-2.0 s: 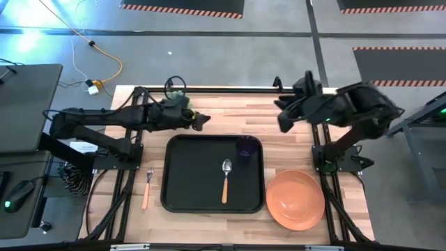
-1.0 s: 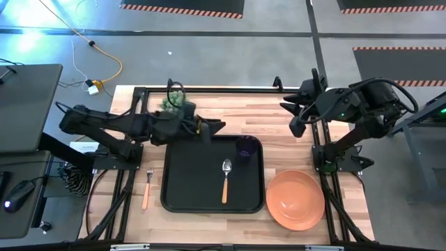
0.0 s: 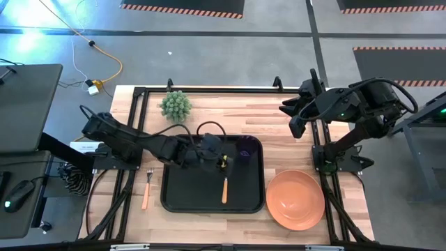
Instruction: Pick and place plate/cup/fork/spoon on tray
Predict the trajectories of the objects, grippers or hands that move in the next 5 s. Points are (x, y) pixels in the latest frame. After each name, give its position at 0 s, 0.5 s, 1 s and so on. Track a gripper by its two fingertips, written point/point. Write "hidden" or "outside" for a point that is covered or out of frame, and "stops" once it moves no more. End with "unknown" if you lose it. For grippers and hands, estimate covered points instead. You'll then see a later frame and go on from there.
robot's left gripper: (227, 157)/(233, 160) (226, 170)/(232, 173) (223, 174)/(230, 176) (222, 179)/(228, 181) (221, 181)/(228, 183) (222, 183)/(227, 185) (222, 183)/(225, 184) (222, 183)/(224, 183) (223, 183)/(225, 183) (223, 183)/(225, 184) (218, 177)/(220, 178)

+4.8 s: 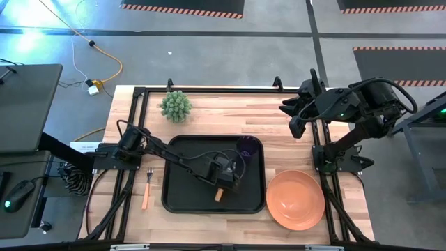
spoon with orange handle: (224, 178) (217, 171) (194, 163) (184, 168) (179, 170) stops
robot's left gripper: (222, 181)/(224, 182) (215, 173)/(217, 173) (193, 165)/(195, 166) (181, 170)/(183, 170) (177, 172)/(179, 172) (176, 173)/(178, 173) (175, 172)/(177, 172) (174, 173)/(178, 173) (174, 174)/(177, 174) (179, 172)/(183, 172) (181, 174)/(184, 174)

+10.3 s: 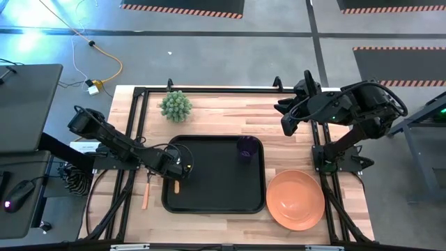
robot's left gripper: (174, 175)/(178, 175) (172, 175)/(176, 175) (173, 174)/(177, 175) (178, 173)/(181, 173) (198, 174)/(201, 175) (202, 164)/(203, 166) (192, 154)/(192, 156) (191, 151)/(191, 154) (193, 142)/(194, 145) (194, 136)/(195, 138) (194, 135)/(195, 138)
robot's right gripper: (274, 107)/(277, 104) (274, 107)/(277, 104) (274, 107)/(277, 104) (274, 107)/(277, 104) (273, 110)/(276, 107) (262, 124)/(265, 120) (256, 134)/(261, 129) (263, 136)/(268, 133) (256, 140)/(261, 136) (254, 141)/(258, 137) (251, 143)/(255, 139)

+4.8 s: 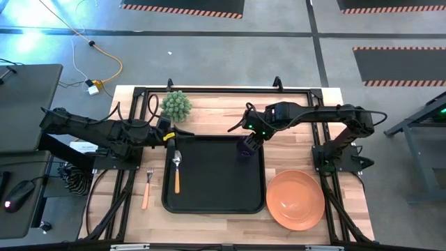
translucent purple cup: (246, 149) (246, 149) (246, 148) (249, 146) (251, 144) stops

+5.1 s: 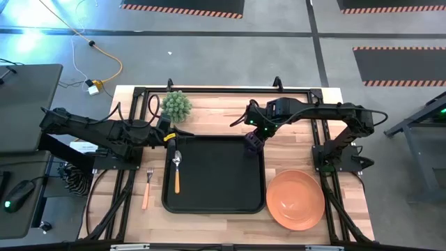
robot's right gripper: (258, 138)/(260, 136) (258, 138)/(260, 136) (258, 136)/(261, 135) (261, 136)/(263, 134) (259, 138)/(261, 136) (272, 165)/(274, 163) (283, 187)/(286, 185) (289, 202)/(292, 200) (280, 215)/(285, 211) (273, 221)/(278, 217) (270, 221)/(275, 217)

